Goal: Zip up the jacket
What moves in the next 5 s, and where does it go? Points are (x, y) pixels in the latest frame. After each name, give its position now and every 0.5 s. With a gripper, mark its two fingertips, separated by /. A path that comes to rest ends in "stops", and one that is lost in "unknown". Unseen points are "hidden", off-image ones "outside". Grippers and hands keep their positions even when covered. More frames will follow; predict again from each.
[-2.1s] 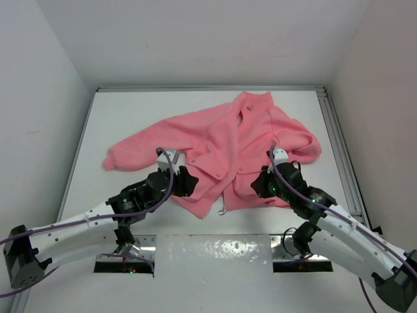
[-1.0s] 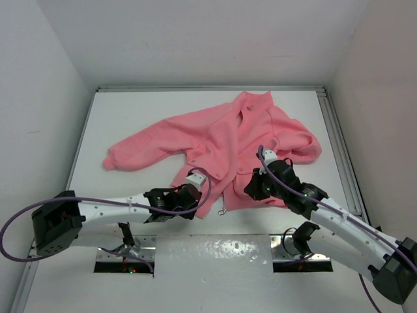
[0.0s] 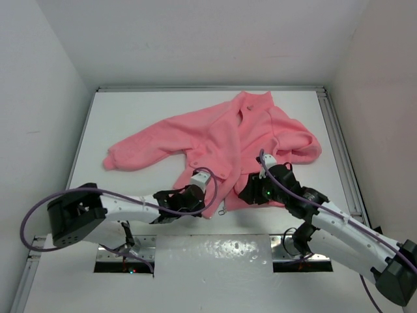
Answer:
robot's left gripper: (203, 204)/(204, 205) (199, 180)/(200, 180) (199, 180)/(200, 179) (202, 182)/(203, 182) (202, 186)/(203, 186) (204, 188)/(206, 188) (206, 188)/(212, 188) (214, 194)/(218, 194) (217, 194)/(218, 194) (205, 179)/(206, 179) (204, 173)/(205, 173)
robot's right gripper: (239, 195)/(245, 193) (216, 188)/(223, 188) (208, 192)/(215, 195) (205, 191)/(209, 194) (211, 185)/(212, 186) (213, 185)/(213, 185) (217, 188)/(217, 188) (218, 189)/(218, 189) (220, 190)/(220, 190) (223, 195)/(230, 193) (215, 193)/(219, 191)

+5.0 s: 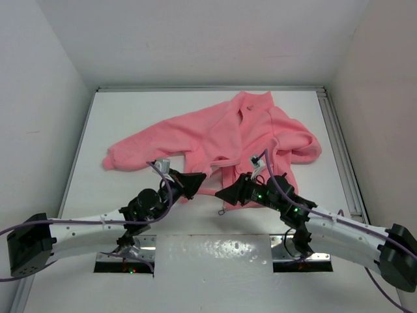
robot's left gripper: (204, 173)/(205, 173) (204, 177)/(205, 178) (204, 180)/(205, 181) (204, 179)/(208, 181) (207, 179)/(209, 180) (207, 180)/(209, 181) (209, 183)/(210, 184) (207, 181)/(208, 182) (197, 165)/(198, 166) (196, 164)/(198, 165) (194, 163)/(196, 163)
robot's right gripper: (216, 193)/(220, 192) (208, 181)/(212, 180) (207, 176)/(208, 176) (208, 177)/(208, 177) (209, 179)/(209, 179) (210, 178)/(210, 178) (210, 179)/(210, 179) (209, 180)/(213, 178) (226, 192)/(226, 192) (224, 205)/(230, 203) (228, 206)/(235, 204)

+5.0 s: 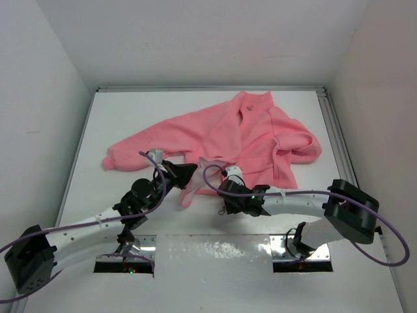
robot's left gripper: (194, 163)/(196, 163) (194, 163)/(195, 163) (194, 164)/(196, 164) (198, 166)/(200, 166) (208, 153)/(209, 153) (213, 158)/(214, 159) (215, 161)/(216, 161) (216, 162)/(217, 163) (218, 163)/(219, 164) stops
robot's right gripper: (228, 206)/(235, 204) (226, 206)/(234, 203) (229, 205)/(229, 205) (226, 198)/(227, 198) (234, 171)/(235, 171) (231, 169)/(231, 169) stops

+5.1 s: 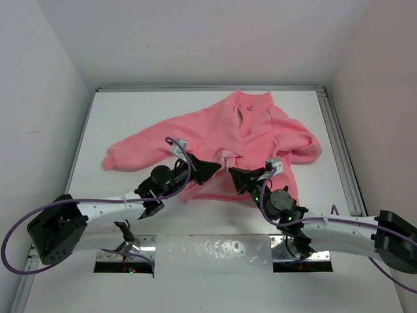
robot's left gripper: (219, 164)/(220, 165) (220, 164)/(221, 165) (220, 165)/(221, 165) (219, 167)/(220, 167) (218, 170)/(219, 170) (220, 172)/(221, 172) (221, 175)/(222, 175) (223, 182)/(224, 183) (219, 181)/(220, 181) (200, 177)/(201, 178) (196, 178)/(197, 178)
robot's right gripper: (230, 168)/(230, 168) (230, 167)/(230, 167) (230, 168)/(230, 168) (229, 168)/(229, 168) (228, 171)/(228, 171) (227, 172)/(228, 172) (231, 170)/(231, 170) (234, 168)/(234, 168) (234, 178)/(234, 178) (232, 216)/(236, 215) (228, 210)/(228, 210)

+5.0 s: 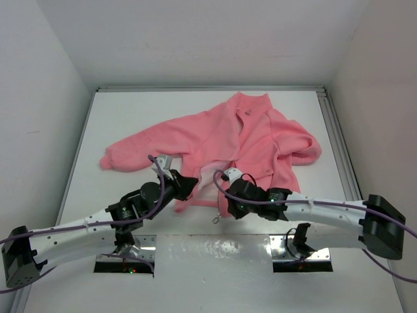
robot's left gripper: (195, 177)/(197, 178) (190, 178)/(191, 178) (190, 177)/(191, 178) (190, 177)/(191, 177) (197, 179)/(198, 180) (206, 178)/(208, 179) (211, 176)/(212, 176) (213, 175)/(214, 176) stops
robot's right gripper: (228, 210)/(228, 210) (219, 215)/(225, 209) (222, 215)/(227, 210) (223, 211)/(223, 211) (222, 200)/(222, 200) (225, 182)/(225, 182) stops

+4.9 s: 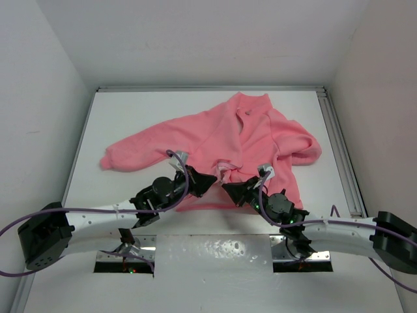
robot's left gripper: (215, 176)/(216, 176) (214, 180)/(216, 181) (214, 182)/(215, 182) (215, 185)/(216, 186) (214, 189)/(215, 189) (214, 188)/(215, 189) (215, 187)/(216, 188) (212, 186)/(213, 186) (214, 191)/(215, 191) (213, 193)/(214, 194) (210, 215)/(211, 215)

